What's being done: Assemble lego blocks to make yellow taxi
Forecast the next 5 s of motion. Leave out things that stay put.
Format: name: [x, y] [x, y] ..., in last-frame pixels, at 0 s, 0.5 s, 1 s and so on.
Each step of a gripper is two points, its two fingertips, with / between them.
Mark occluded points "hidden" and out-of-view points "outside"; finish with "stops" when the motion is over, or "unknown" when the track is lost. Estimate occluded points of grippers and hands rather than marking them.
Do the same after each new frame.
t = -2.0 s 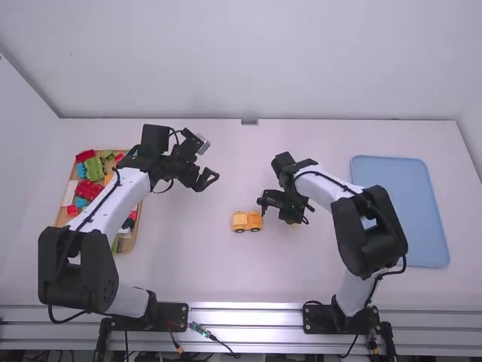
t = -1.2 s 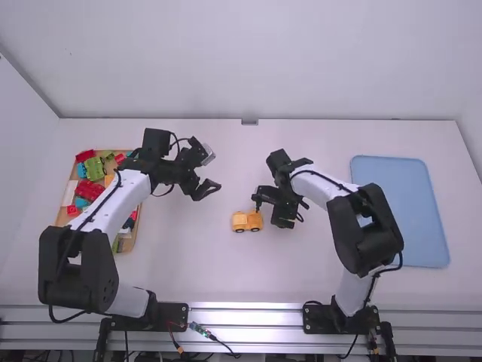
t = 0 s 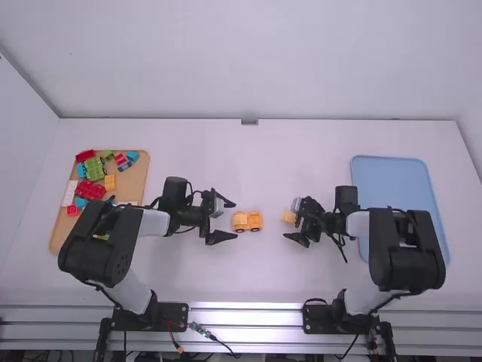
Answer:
small yellow lego brick: [288, 217] [288, 218] [287, 218] [277, 218] [261, 220] [250, 216] [250, 216] [253, 217] [249, 219] stops
robot's left gripper: [236, 206]/[237, 235] [235, 206]/[237, 235] [235, 206]/[237, 235] [243, 207]/[245, 236] [246, 206]/[248, 226] [248, 212]/[248, 228] [248, 212]/[248, 228] stops
robot's right gripper: [284, 234]/[291, 207] [284, 221]/[288, 204] [285, 218]/[287, 211] [275, 222]/[275, 215] [260, 224]/[259, 217] [250, 219]/[249, 212] [258, 220]/[258, 213] [252, 221]/[252, 214] [252, 225]/[252, 212] [253, 221]/[253, 206] [256, 213]/[256, 213]

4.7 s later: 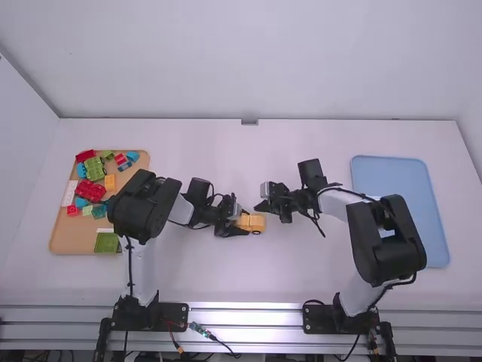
robot's left gripper: [249, 216]/[248, 231] [249, 216]/[248, 231] [249, 215]/[248, 231] [248, 213]/[248, 228] [249, 212]/[249, 227] [247, 205]/[249, 231] [222, 178]/[233, 203] [119, 133]/[150, 137] [101, 165]/[129, 157] [92, 168]/[121, 161] [96, 179]/[121, 172]
robot's right gripper: [255, 209]/[255, 209] [256, 216]/[256, 216] [251, 219]/[251, 219] [251, 217]/[251, 217] [256, 211]/[260, 189] [275, 201]/[292, 178] [281, 193]/[304, 174] [280, 189]/[304, 171] stops

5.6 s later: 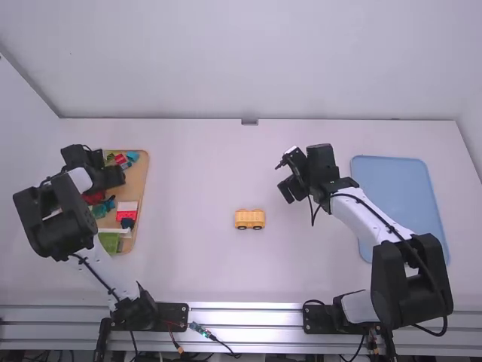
rectangular yellow lego brick: hidden hidden hidden hidden [173, 162] [223, 203] [228, 211] [238, 214] [241, 213] [241, 210] [240, 209]
robot's left gripper: [103, 181]/[123, 175] [104, 185]/[119, 180] [108, 183]/[115, 181] [110, 179]/[117, 177] [164, 163]/[169, 167] [219, 199]/[219, 207] [225, 208]/[225, 216] [238, 212]/[238, 220] [241, 212]/[241, 219] [239, 208]/[239, 215] [238, 207]/[238, 215]
robot's right gripper: [280, 186]/[303, 167] [280, 185]/[303, 167] [280, 185]/[303, 167] [276, 185]/[298, 165] [276, 202]/[289, 177] [268, 227]/[278, 199] [260, 232]/[267, 204] [249, 229]/[253, 202] [249, 227]/[252, 205] [250, 228]/[255, 200] [242, 226]/[246, 200]

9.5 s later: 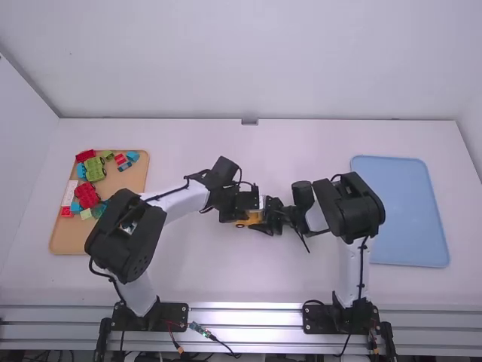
yellow lego car with wheels: [249, 216] [249, 216] [249, 216] [248, 216] [247, 216] [245, 216] [278, 197] [326, 186] [369, 196] hidden hidden
small yellow lego brick: [249, 213] [249, 213] [249, 213] [248, 213] [247, 213] [245, 213] [278, 195] [309, 180] hidden hidden hidden
rectangular yellow lego brick: [249, 211] [249, 211] [249, 211] [248, 211] [247, 211] [244, 212] [278, 193] [309, 178] hidden hidden hidden
robot's left gripper: [247, 210]/[247, 217] [247, 209]/[247, 217] [247, 209]/[247, 224] [242, 198]/[243, 217] [215, 191]/[217, 218] [210, 192]/[211, 219] [210, 187]/[212, 214] [205, 162]/[214, 188] [204, 154]/[216, 177] [197, 154]/[213, 173] [191, 153]/[216, 166]
robot's right gripper: [249, 225]/[251, 208] [249, 225]/[251, 208] [249, 225]/[251, 208] [249, 225]/[251, 208] [248, 228]/[251, 202] [238, 224]/[239, 209] [259, 210]/[264, 197] [339, 176]/[355, 170] [377, 190]/[394, 192] [372, 194]/[402, 199] [366, 179]/[400, 183]

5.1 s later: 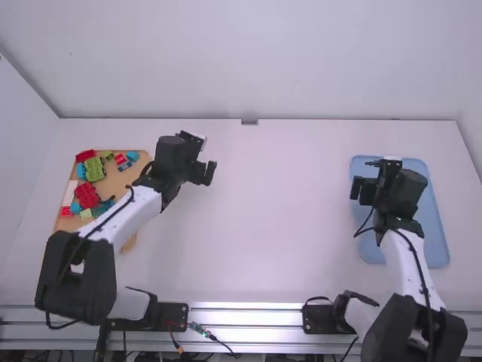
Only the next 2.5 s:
robot's left gripper: [187, 153]/[215, 164] [172, 156]/[203, 161] [151, 173]/[173, 174] [155, 204]/[165, 205] [161, 218]/[161, 218] [157, 210]/[157, 210]
robot's right gripper: [354, 177]/[389, 178] [320, 178]/[351, 173] [329, 199]/[351, 200] [332, 222]/[341, 222] [342, 211]/[343, 211] [346, 208]/[346, 208]

